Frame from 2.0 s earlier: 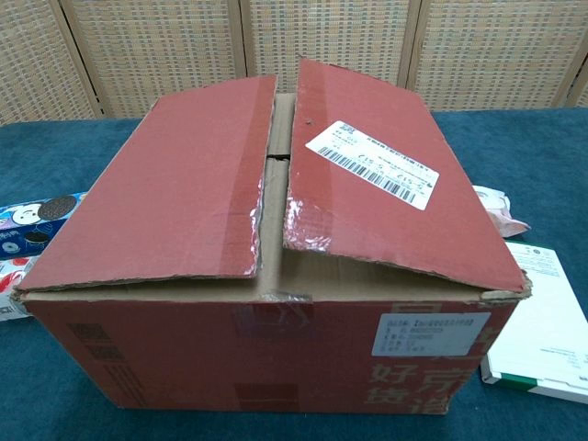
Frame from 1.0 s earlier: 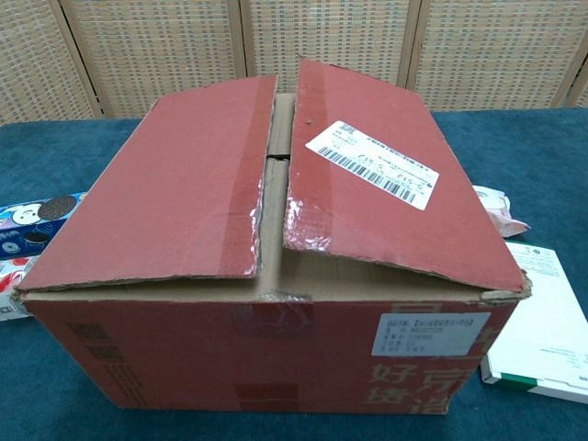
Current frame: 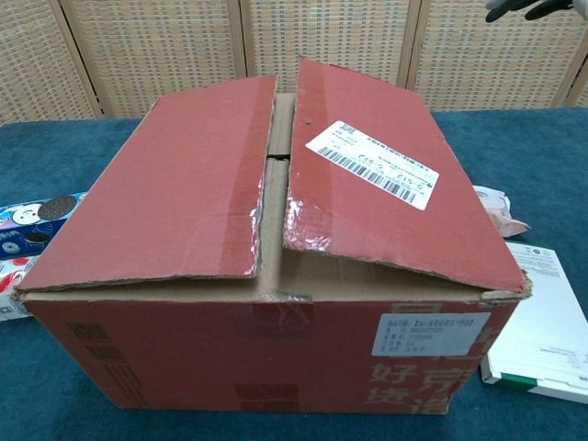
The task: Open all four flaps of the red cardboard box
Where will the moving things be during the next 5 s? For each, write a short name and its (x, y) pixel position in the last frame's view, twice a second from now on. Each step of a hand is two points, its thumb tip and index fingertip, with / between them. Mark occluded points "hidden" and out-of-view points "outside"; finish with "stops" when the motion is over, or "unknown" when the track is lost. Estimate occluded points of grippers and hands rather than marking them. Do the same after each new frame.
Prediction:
red cardboard box: (278, 250) (278, 250) (278, 250) (278, 250) (278, 250) (279, 248) (291, 237) (307, 228) (305, 233) (282, 255) (282, 255)
right hand: (562, 0)/(488, 6) (498, 7)/(428, 28) (458, 19)/(394, 46) (435, 36)/(377, 63) (424, 47)/(369, 73) (428, 40)/(372, 67) (441, 5)/(387, 35) (479, 0)/(422, 6) (513, 0)/(456, 0) outside outside

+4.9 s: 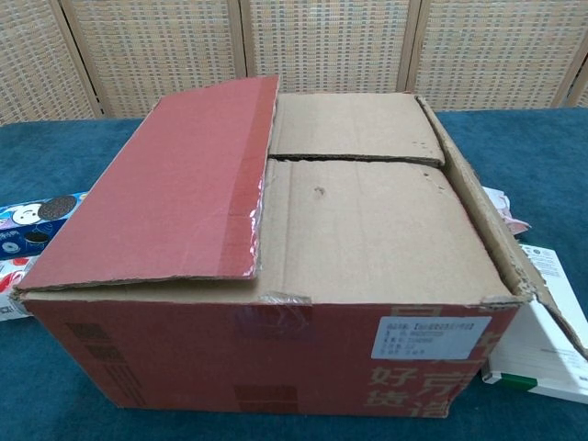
red cardboard box: (282, 255) (282, 255) (282, 255) (282, 255) (282, 255) (282, 255) (281, 253) (262, 238) (250, 230) (257, 238) (278, 255)
left hand: outside outside (91, 26)/(190, 27) (196, 53)/(287, 84) (252, 86)/(331, 138) (232, 97)/(305, 153) (182, 38)/(270, 92) (89, 0)/(181, 21) (20, 0)/(91, 0) outside outside

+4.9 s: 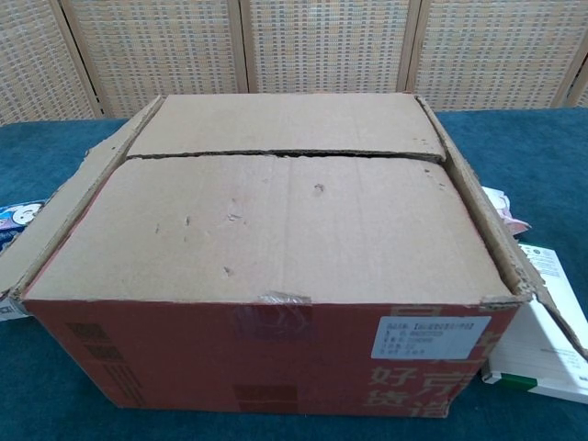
red cardboard box: (277, 255) (280, 255) (280, 255) (280, 255) (280, 255) (280, 254) (281, 233) (281, 221) (281, 224) (280, 253) (280, 253)
left hand: outside outside outside (155, 149)/(209, 53) (178, 164)/(230, 70) (187, 146)/(231, 47) (185, 64)/(227, 14) (197, 12)/(236, 0) (204, 16)/(241, 0) (199, 7)/(233, 1) (191, 58)/(208, 23)

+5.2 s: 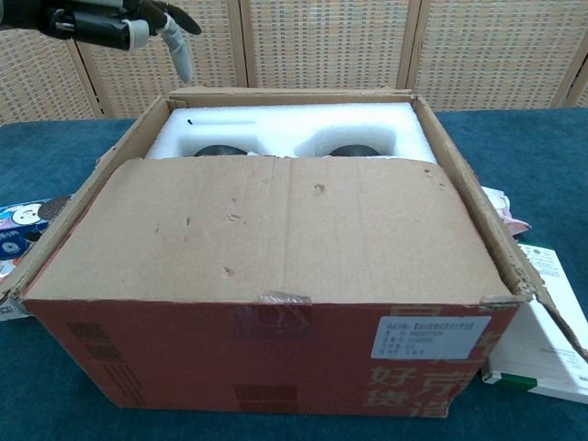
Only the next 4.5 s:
red cardboard box: (280, 253) (280, 253) (280, 253) (280, 252) (278, 239) (276, 208) (281, 191) (282, 232) (278, 276) (277, 276)
left hand: (187, 79)/(198, 31) (187, 144)/(204, 96) (192, 166)/(212, 124) (198, 144)/(219, 111) (203, 100)/(223, 83) (190, 57)/(211, 46) outside (41, 92)/(173, 71) (62, 122)/(170, 85) (90, 92)/(126, 44)

